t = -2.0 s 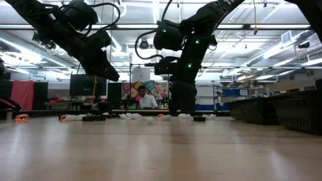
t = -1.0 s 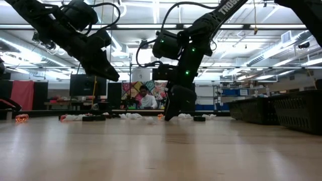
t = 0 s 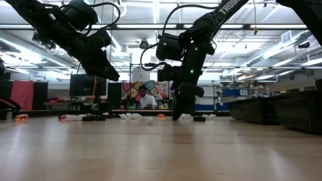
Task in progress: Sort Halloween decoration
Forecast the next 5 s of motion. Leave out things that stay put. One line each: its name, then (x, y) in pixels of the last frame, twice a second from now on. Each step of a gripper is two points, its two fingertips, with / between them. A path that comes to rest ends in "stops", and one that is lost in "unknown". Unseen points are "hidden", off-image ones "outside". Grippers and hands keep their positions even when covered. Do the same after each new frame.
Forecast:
white ghost figurine: hidden (181, 115) (198, 100) (208, 82) hidden hidden hidden hidden hidden hidden hidden
white ghost figurine: (187, 116) (187, 116) (187, 116) (187, 116) (187, 116) (187, 116) (187, 116) (187, 116) (187, 116) (187, 116) (165, 117)
robot's right gripper: (176, 121)/(175, 120) (181, 114)/(181, 114) (199, 102)/(198, 104) (230, 81)/(229, 83) (257, 100)/(257, 101) (261, 100)/(260, 103) (221, 82)/(222, 84) (185, 100)/(187, 100) (180, 112)/(181, 109) (182, 118)/(183, 116) (181, 118)/(180, 117)

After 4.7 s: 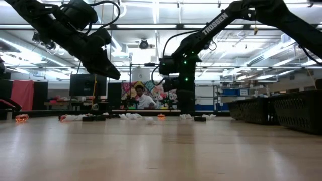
white ghost figurine: (183, 116) (183, 117) (183, 117) (183, 117) (181, 117) (176, 117) (173, 117) (172, 117) (173, 117) (176, 113) (200, 92)
white ghost figurine: (187, 116) (151, 117) (114, 118) (85, 119) stops
robot's right gripper: (182, 118)/(182, 116) (180, 117)/(179, 116) (178, 114)/(176, 113) (185, 107)/(183, 107) (188, 117)/(185, 115) (179, 117)/(176, 116) (174, 117)/(169, 115) (176, 124)/(172, 122) (176, 121)/(174, 120) (178, 114)/(177, 114) (206, 92)/(204, 95)

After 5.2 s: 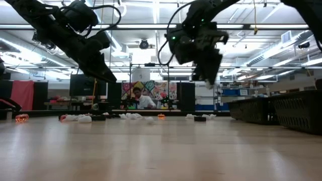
white ghost figurine: (209, 84) (259, 93) hidden hidden hidden hidden hidden hidden hidden hidden hidden
robot's left gripper: (115, 83)/(116, 81) (115, 83)/(116, 81) (115, 83)/(116, 81) (116, 82)/(117, 80) (116, 82)/(117, 80) (116, 82)/(117, 80) (116, 82)/(117, 80) (116, 81)/(117, 80) (118, 79)/(119, 77) (119, 78)/(120, 76) (120, 77)/(121, 75)
robot's right gripper: (214, 83)/(213, 86) (266, 93)/(265, 96) (264, 90)/(261, 94) (201, 91)/(201, 91) (205, 117)/(206, 115) (204, 119)/(205, 118) (204, 119)/(204, 118) (199, 99)/(199, 99) (197, 80)/(197, 81) (196, 71)/(195, 74) (182, 77)/(180, 77)

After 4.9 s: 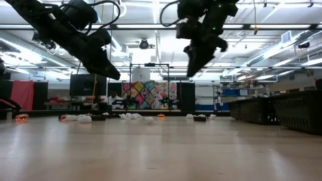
robot's left gripper: (119, 78)/(120, 76) (118, 79)/(119, 77) (119, 78)/(120, 76) (124, 71)/(125, 69) stops
robot's right gripper: (189, 77)/(187, 77) (144, 86)/(144, 89) (133, 84)/(135, 86) (132, 100)/(137, 99) (130, 121)/(134, 118) (134, 125)/(136, 124) (135, 125)/(136, 125) (136, 123)/(136, 123) (145, 107)/(146, 107) (187, 92)/(187, 92) (243, 87)/(242, 88)

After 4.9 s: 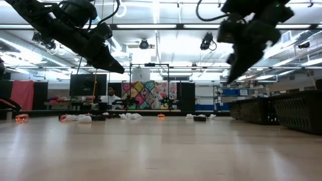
small black decoration: (201, 119) (201, 119) (201, 119) (201, 119) (205, 119) (209, 119) (209, 119) (209, 119) (209, 119) (208, 119) (214, 95)
robot's right gripper: (231, 83)/(231, 84) (257, 100)/(256, 102) (195, 77)/(197, 79) (194, 110)/(197, 110) (199, 119)/(200, 119) (203, 107)/(203, 107) (206, 110)/(204, 110) (209, 117)/(205, 116) (213, 122)/(209, 121) (211, 121)/(210, 120) (220, 95)/(219, 96)

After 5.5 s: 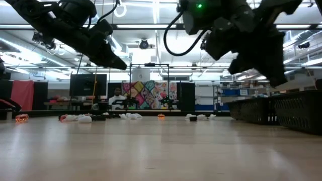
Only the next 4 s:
robot's left gripper: (126, 67)/(127, 66) (128, 64)/(128, 63) (127, 65)/(128, 64) (118, 79)/(118, 77) (111, 86)/(113, 85) stops
robot's right gripper: (285, 80)/(283, 82) outside/(317, 89) (270, 84)/(264, 88) (206, 97)/(203, 98) (152, 87)/(153, 88) (124, 95)/(127, 94) (124, 119)/(130, 117) (125, 122)/(127, 122) (133, 119)/(134, 119)

